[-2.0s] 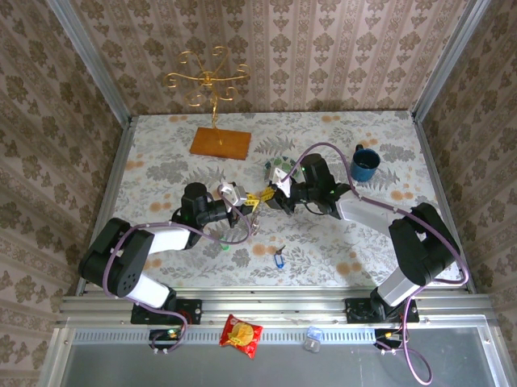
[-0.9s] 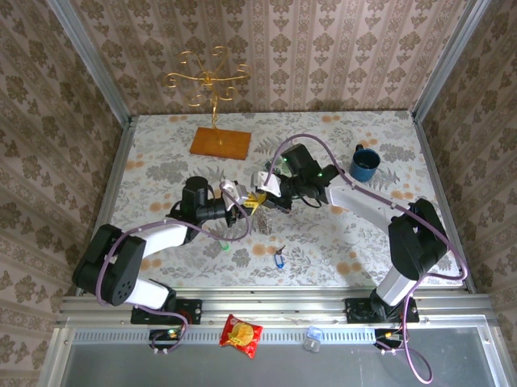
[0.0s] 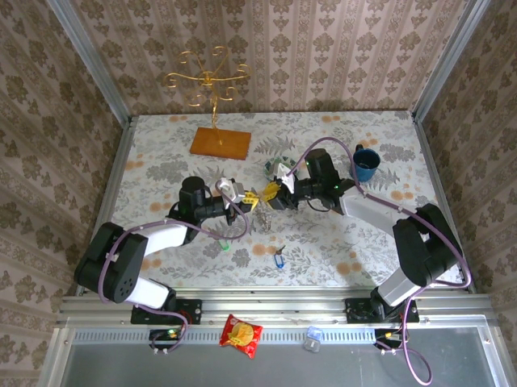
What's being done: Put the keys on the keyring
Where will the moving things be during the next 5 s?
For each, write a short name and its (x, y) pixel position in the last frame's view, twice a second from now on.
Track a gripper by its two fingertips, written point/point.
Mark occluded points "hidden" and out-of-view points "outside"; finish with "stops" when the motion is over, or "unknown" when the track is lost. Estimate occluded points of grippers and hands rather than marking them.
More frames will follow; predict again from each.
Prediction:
robot's right gripper: (264, 199)/(265, 193) (261, 196)/(262, 190) (260, 201)/(261, 196) (261, 202)/(261, 201) (262, 204)/(262, 204) (267, 206)/(268, 197) (262, 201)/(263, 198) (261, 203)/(261, 203) (259, 206)/(259, 205) (259, 208)/(259, 206) (278, 198)/(282, 190)

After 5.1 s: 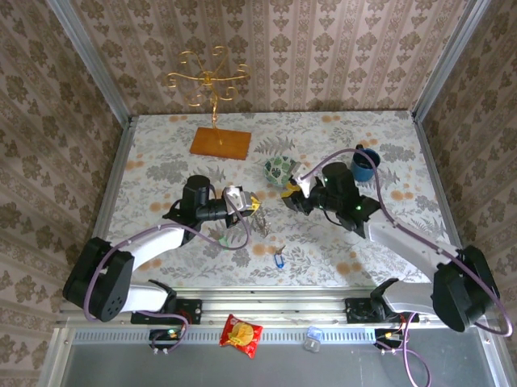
key with blue tag: (279, 257) (279, 257) (279, 257) (279, 257) (279, 257) (279, 257) (279, 257) (279, 257) (279, 257) (287, 250) (297, 241)
robot's right gripper: (281, 194)/(287, 187) (301, 197)/(307, 194) (290, 211)/(297, 203) (280, 240)/(289, 236) (277, 248)/(287, 252) (278, 248)/(283, 257) (275, 250)/(279, 257) (276, 252)/(279, 256) (277, 254)/(279, 256) (278, 254)/(278, 254) (293, 244)/(293, 245)

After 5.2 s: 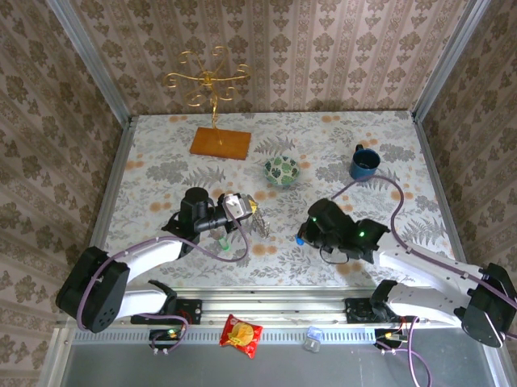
key with blue tag: (301, 238) (293, 216) (278, 212) (270, 216) (268, 215) (266, 214) (266, 213) (266, 212) (267, 214) stops
robot's right gripper: (301, 233)/(302, 233) (292, 207)/(292, 207) (280, 206)/(280, 206) (271, 210)/(271, 210) (266, 212)/(266, 212) (264, 209)/(264, 209) (264, 208)/(264, 208) (266, 205)/(266, 205) (265, 207)/(269, 203) (269, 207)/(274, 195) (269, 211)/(271, 203)

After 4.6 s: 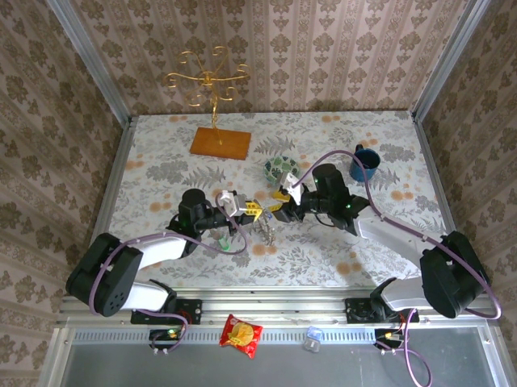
robot's right gripper: (269, 208)/(274, 197) (269, 211)/(271, 203) (265, 212)/(266, 206) (263, 209)/(263, 209) (263, 212)/(263, 212) (263, 217)/(263, 208) (267, 220)/(269, 211) (266, 217)/(266, 215) (264, 220)/(265, 220) (269, 220)/(271, 212) (265, 217)/(267, 211)

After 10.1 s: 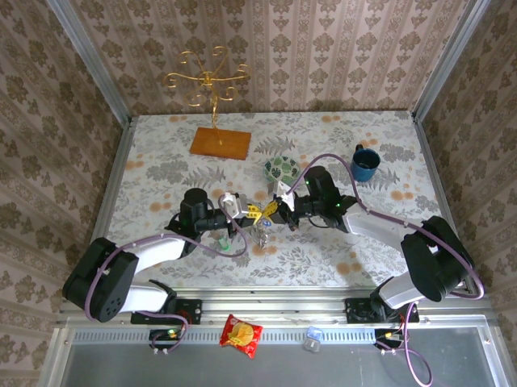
large metal keyring disc: (260, 225) (261, 226) (276, 238) (285, 246) (287, 248) (288, 249) (280, 241) (263, 235) stops
key with blue tag: (266, 222) (265, 221) hidden hidden hidden hidden hidden (280, 251) hidden hidden hidden
robot's left gripper: (261, 213)/(262, 213) (258, 213)/(260, 217) (260, 216)/(260, 217) (260, 212)/(261, 217) (267, 209)/(273, 220) (264, 216)/(273, 222) (259, 211)/(268, 220) (252, 224)/(260, 236) (252, 232)/(261, 255) (256, 229)/(260, 243) (259, 230)/(260, 233)
robot's right gripper: (264, 214)/(264, 214) (264, 215)/(264, 214) (260, 218)/(260, 218) (279, 207)/(284, 200) (309, 248)/(319, 249) (309, 273)/(313, 273) (299, 257)/(299, 257) (275, 249)/(275, 249) (270, 242)/(271, 242) (269, 238)/(269, 238) (268, 234)/(274, 233)

